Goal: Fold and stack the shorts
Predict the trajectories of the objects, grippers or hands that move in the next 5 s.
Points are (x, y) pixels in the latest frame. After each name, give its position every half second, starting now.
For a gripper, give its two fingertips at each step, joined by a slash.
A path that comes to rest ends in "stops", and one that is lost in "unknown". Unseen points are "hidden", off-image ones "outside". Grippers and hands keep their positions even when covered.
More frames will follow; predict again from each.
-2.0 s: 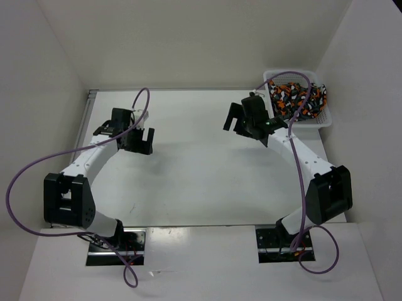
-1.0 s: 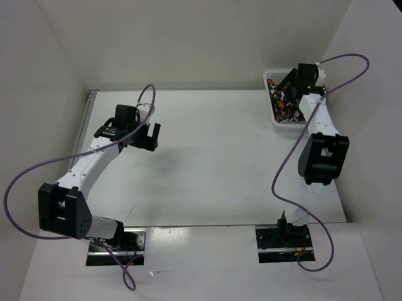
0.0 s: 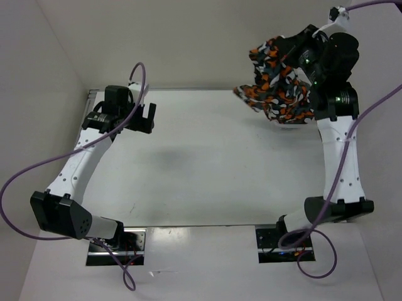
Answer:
orange camouflage shorts: (280, 88) (221, 145) (214, 154) (206, 146) (185, 124) (198, 148) (201, 153) (200, 152) (198, 150) (196, 149) (200, 131)
robot's left gripper: (133, 119)/(153, 125) (129, 107)/(150, 113) (150, 152)/(166, 158) (170, 148)/(170, 148) (156, 85)/(156, 85) (194, 126)/(204, 139) (133, 155)/(150, 157) (150, 165)/(152, 165) (143, 145)/(143, 145) (141, 145)/(141, 145) (133, 135)/(133, 135)
robot's right gripper: (278, 41)/(278, 41) (223, 111)/(233, 114) (222, 167)/(239, 174) (218, 180)/(222, 181) (194, 142)/(198, 143) (260, 116)/(273, 126) (191, 149)/(210, 146) (205, 168)/(223, 166) (205, 177)/(221, 173) (211, 167)/(211, 167) (240, 127)/(246, 129)

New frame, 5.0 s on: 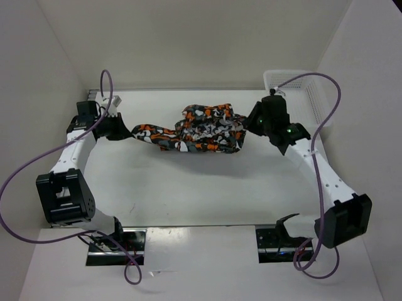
orange camouflage shorts: (200, 131) (194, 145) (193, 145) (193, 145) (194, 145) (199, 144) (201, 144) (201, 144) (201, 144) (200, 142) (193, 130)
robot's left gripper: (132, 135)/(132, 135) (134, 138)/(134, 138) (135, 139)/(135, 139) (134, 138)/(134, 138) (134, 140)/(134, 140) (133, 141)/(134, 141) (118, 147)/(131, 146) (128, 168)/(141, 167) (141, 159)/(141, 159) (140, 158)/(140, 158) (133, 133)/(133, 133)
robot's right gripper: (241, 124)/(246, 126) (218, 146)/(230, 149) (174, 156)/(188, 154) (179, 157)/(189, 154) (204, 142)/(204, 142) (233, 132)/(247, 138) (244, 131)/(258, 140) (238, 158)/(246, 166) (233, 162)/(244, 172) (232, 166)/(238, 173) (235, 143)/(235, 143)

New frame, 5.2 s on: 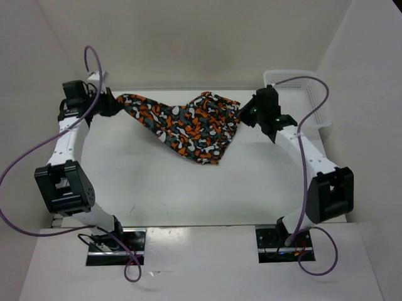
orange camouflage shorts: (190, 125) (181, 128) (182, 128) (184, 130) (189, 135) (195, 143) (200, 148) stops
robot's left gripper: (124, 107)/(124, 107) (128, 135)/(128, 135) (127, 135)/(127, 135) (127, 134)/(127, 134) (132, 154)/(132, 154) (116, 163)/(132, 160) (128, 170)/(140, 168) (135, 170)/(141, 170) (137, 170)/(137, 170) stops
robot's right gripper: (235, 115)/(235, 115) (210, 166)/(217, 170) (192, 164)/(202, 172) (201, 159)/(201, 159) (224, 164)/(224, 164) (233, 173)/(233, 173) (234, 166)/(248, 179) (233, 171)/(246, 184) (232, 175)/(240, 185) (235, 170)/(241, 180) (244, 164)/(248, 173)

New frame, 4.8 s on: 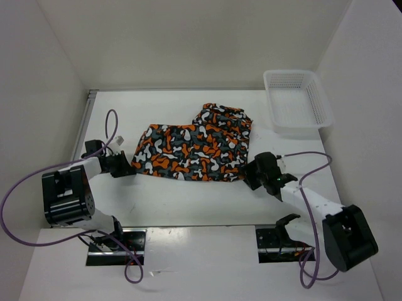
orange camouflage shorts: (199, 147) (199, 147) (196, 146) (199, 131) (223, 137) (251, 164) (246, 171) (199, 127) (191, 149) (190, 154) (190, 154)
robot's left gripper: (135, 172)/(135, 172) (135, 172)/(135, 172) (134, 170)/(134, 170) (127, 145)/(127, 145) (93, 73)/(93, 73) (69, 48)/(69, 48) (108, 95)/(108, 95) (101, 83)/(101, 83) (118, 119)/(124, 120) (135, 184)/(150, 185) (144, 173)/(157, 176)
robot's right gripper: (239, 168)/(245, 179) (242, 174)/(247, 183) (236, 168)/(240, 175) (243, 142)/(243, 142) (259, 106)/(259, 106) (279, 106)/(279, 106) (235, 114)/(235, 114) (200, 73)/(200, 73) (220, 153)/(220, 153) (221, 164)/(222, 164) (223, 163)/(223, 163)

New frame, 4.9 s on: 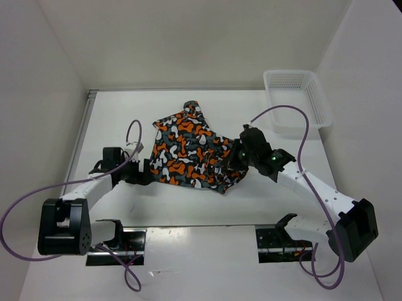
orange camouflage shorts: (190, 154) (190, 154) (190, 154) (190, 154) (193, 148) (176, 117) (168, 100) (166, 127) (174, 157) (179, 163) (178, 159)
robot's left gripper: (139, 177)/(154, 180) (146, 172)/(159, 176) (144, 181)/(157, 185) (150, 175)/(159, 178) (152, 169)/(152, 169) (122, 80)/(122, 80) (63, 27)/(63, 27) (56, 16)/(56, 16) (110, 82)/(110, 82) (121, 103)/(121, 103) (123, 94)/(123, 94)
robot's right gripper: (222, 163)/(222, 163) (224, 161)/(224, 161) (224, 161)/(225, 161) (225, 162)/(225, 162) (227, 162)/(227, 162) (229, 116)/(230, 116) (259, 94)/(259, 94) (263, 108)/(263, 108) (236, 132)/(236, 132) (230, 131)/(230, 131) (230, 118)/(230, 118)

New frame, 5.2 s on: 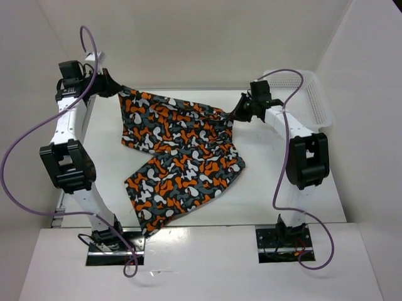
orange camouflage shorts: (178, 157) (181, 166) (183, 176) (184, 186) (185, 188) (185, 189) (186, 188) (188, 174) (185, 161) stops
robot's left gripper: (123, 87)/(123, 87) (129, 119)/(129, 119) (134, 155)/(134, 155) (142, 199)/(142, 199) (141, 206)/(154, 219) (150, 173)/(153, 175) (152, 182)/(156, 184) (161, 160)/(165, 161) (152, 135)/(162, 137) (138, 160)/(149, 162) (131, 175)/(147, 177)
robot's right gripper: (229, 117)/(230, 117) (231, 128)/(231, 128) (239, 143)/(239, 143) (243, 168)/(243, 168) (238, 167)/(252, 179) (239, 158)/(239, 159) (229, 173)/(230, 174) (222, 164)/(223, 165) (212, 133)/(224, 141) (229, 139)/(240, 147) (232, 156)/(242, 163)

